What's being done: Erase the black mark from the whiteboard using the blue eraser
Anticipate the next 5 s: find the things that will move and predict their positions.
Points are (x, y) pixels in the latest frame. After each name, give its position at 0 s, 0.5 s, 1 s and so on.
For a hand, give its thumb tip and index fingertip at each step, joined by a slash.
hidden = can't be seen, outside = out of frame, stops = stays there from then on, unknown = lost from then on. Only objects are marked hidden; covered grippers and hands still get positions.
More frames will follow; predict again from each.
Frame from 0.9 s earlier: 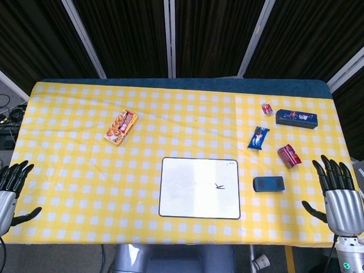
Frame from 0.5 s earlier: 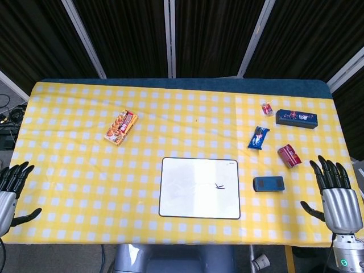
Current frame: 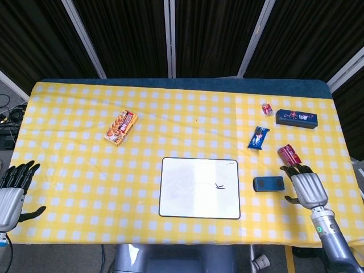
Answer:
blue eraser: (268, 184) (268, 184) (268, 183) (261, 181) (241, 177) (226, 178) (224, 186) (224, 186) (231, 179) (225, 192) (225, 194)
right robot hand: (286, 197)/(280, 168) (276, 195)/(269, 170) (273, 193)/(267, 172) (264, 190)/(260, 171) (245, 185)/(238, 167) (230, 186)/(221, 168) (228, 195)/(219, 178) (228, 195)/(219, 178) (233, 187)/(226, 170) (229, 201)/(219, 183) (230, 202)/(220, 185)

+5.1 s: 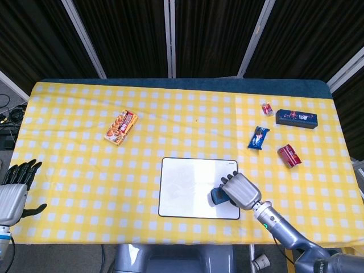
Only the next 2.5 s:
blue eraser: (226, 193) (267, 179) stops
right robot hand: (231, 202)/(221, 185) (270, 189)/(264, 170) (271, 198)/(259, 169) (283, 198)/(278, 160) (297, 196)/(300, 158) (300, 196)/(305, 158)

